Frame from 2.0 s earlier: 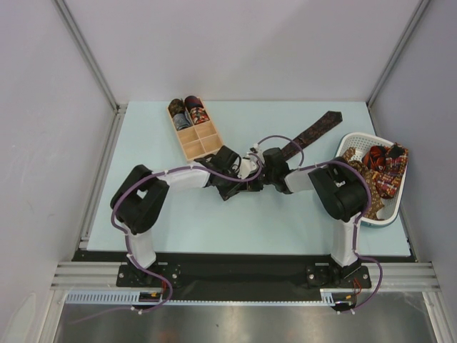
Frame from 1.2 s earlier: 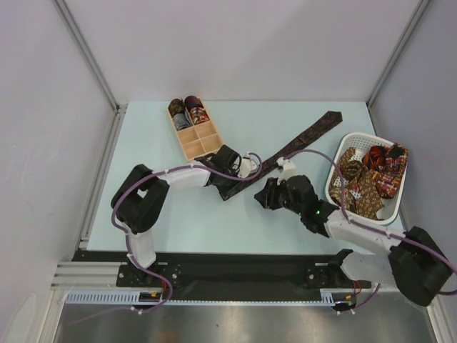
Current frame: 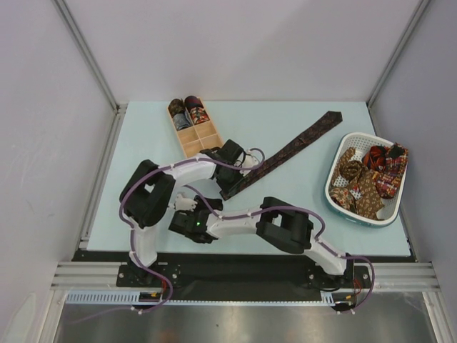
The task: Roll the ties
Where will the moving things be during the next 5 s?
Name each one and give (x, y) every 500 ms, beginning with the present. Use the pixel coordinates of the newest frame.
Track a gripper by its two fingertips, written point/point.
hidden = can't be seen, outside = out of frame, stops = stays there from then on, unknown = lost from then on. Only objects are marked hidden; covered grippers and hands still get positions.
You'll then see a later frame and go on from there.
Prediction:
robot's left gripper: (230, 190)/(234, 195) (230, 190)/(234, 195) (230, 190)/(234, 195) (230, 189)/(235, 195) (225, 148)/(235, 155) (166, 149)/(190, 146) (166, 155)/(188, 148) (195, 162)/(217, 165) (213, 161)/(232, 172) (222, 156)/(239, 170) (225, 170)/(240, 186)
robot's right gripper: (216, 207)/(220, 199) (221, 200)/(224, 192) (224, 196)/(227, 191) (227, 195)/(228, 194) (226, 196)/(227, 195) (224, 198)/(225, 196) (224, 192)/(226, 191) (230, 182)/(231, 182) (236, 180)/(237, 180) (242, 180)/(243, 180) (240, 180)/(241, 180)

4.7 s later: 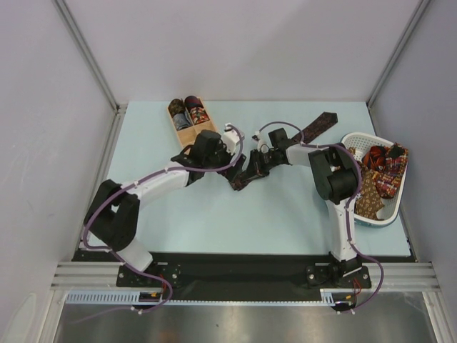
robot's left gripper: (224, 156)/(241, 171) (230, 173)/(242, 190) (230, 175)/(240, 192) (231, 181)/(236, 188) (231, 181)/(236, 188) (231, 181)/(235, 188) (227, 177)/(236, 191) (231, 174)/(240, 186) (234, 178)/(240, 188) stops
robot's right gripper: (242, 180)/(242, 180) (240, 180)/(241, 180) (239, 180)/(240, 181) (238, 180)/(241, 181) (241, 180)/(242, 181) (243, 178)/(245, 179) (243, 180)/(243, 180) (241, 180)/(242, 181) (240, 180)/(240, 181) (244, 178)/(246, 179) (266, 168)/(267, 168)

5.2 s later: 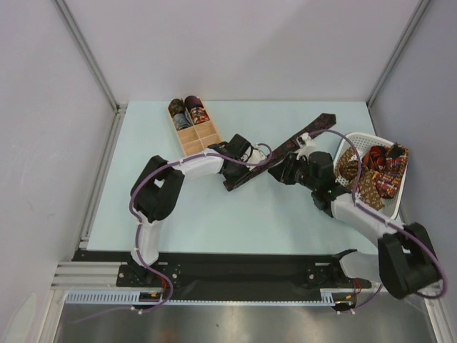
dark patterned tie: (284, 149) (283, 149) (281, 150) (279, 151) (279, 151) (279, 151) (279, 151) (279, 151) (277, 150) stops
robot's left gripper: (234, 180)/(238, 186) (232, 181)/(237, 186) (230, 185)/(234, 190) (230, 185)/(234, 190) (230, 186)/(234, 190) (230, 186)/(235, 190) (231, 182)/(240, 191) (209, 149)/(230, 156) (178, 153)/(197, 145) (175, 160)/(194, 152) (192, 164)/(213, 163)
robot's right gripper: (269, 170)/(272, 170) (250, 212)/(254, 208) (214, 211)/(219, 204) (218, 199)/(223, 191) (223, 194)/(227, 186) (228, 189)/(230, 184) (230, 188)/(231, 185) (229, 190)/(231, 187) (229, 191)/(230, 189) (226, 188)/(228, 186) (230, 184)/(232, 183)

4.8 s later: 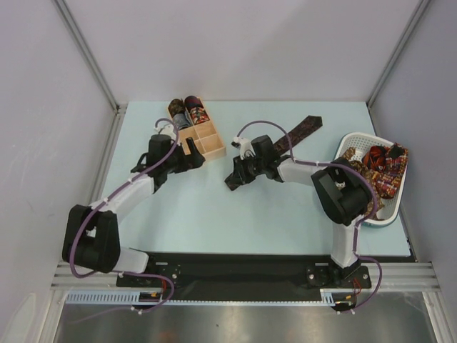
robot's left gripper: (183, 163)/(203, 159) (214, 162)/(234, 170) (219, 169)/(237, 183) (228, 170)/(243, 186) (230, 179)/(236, 187) (231, 181)/(235, 186) (226, 177)/(238, 190) (231, 172)/(242, 185) (234, 178)/(239, 185) stops
robot's right gripper: (229, 183)/(231, 182) (233, 181)/(234, 181) (235, 179)/(236, 179) (235, 179)/(236, 179) (235, 179)/(238, 180) (239, 177)/(242, 178) (239, 177)/(240, 178) (238, 179)/(239, 179) (237, 178)/(240, 179) (243, 175)/(248, 177) (260, 164)/(277, 164)

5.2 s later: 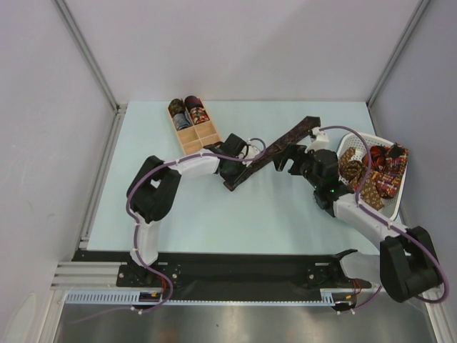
dark patterned tie: (273, 152) (272, 152) (268, 153) (265, 154) (265, 154) (265, 154) (265, 154) (263, 155) (261, 155) stops
robot's left gripper: (232, 180)/(237, 185) (231, 181)/(236, 185) (229, 187)/(234, 191) (228, 189)/(233, 193) (229, 190)/(233, 193) (228, 190)/(233, 194) (226, 182)/(241, 192) (194, 145)/(216, 146) (173, 157)/(191, 148) (183, 162)/(202, 157) (201, 163)/(221, 166)
robot's right gripper: (273, 155)/(292, 157) (257, 180)/(271, 175) (226, 211)/(239, 195) (217, 207)/(223, 194) (223, 198)/(227, 187) (227, 194)/(228, 191) (227, 194)/(228, 191) (226, 194)/(227, 191) (223, 192)/(226, 189) (225, 187)/(227, 186) (226, 183)/(228, 182)

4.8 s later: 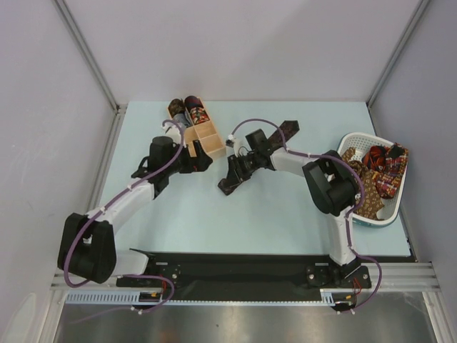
robot's left gripper: (191, 161)/(211, 160) (211, 167)/(230, 175) (221, 173)/(238, 186) (222, 176)/(237, 190) (227, 181)/(235, 189) (229, 183)/(234, 189) (225, 181)/(237, 193) (229, 178)/(239, 188) (229, 181)/(235, 187) stops
robot's right gripper: (225, 186)/(226, 185) (229, 180)/(231, 180) (232, 180)/(234, 180) (232, 179)/(234, 179) (232, 179)/(235, 179) (235, 178)/(239, 179) (236, 179)/(238, 179) (233, 181)/(235, 181) (233, 180)/(236, 180) (245, 174)/(250, 175) (265, 168)/(272, 168)

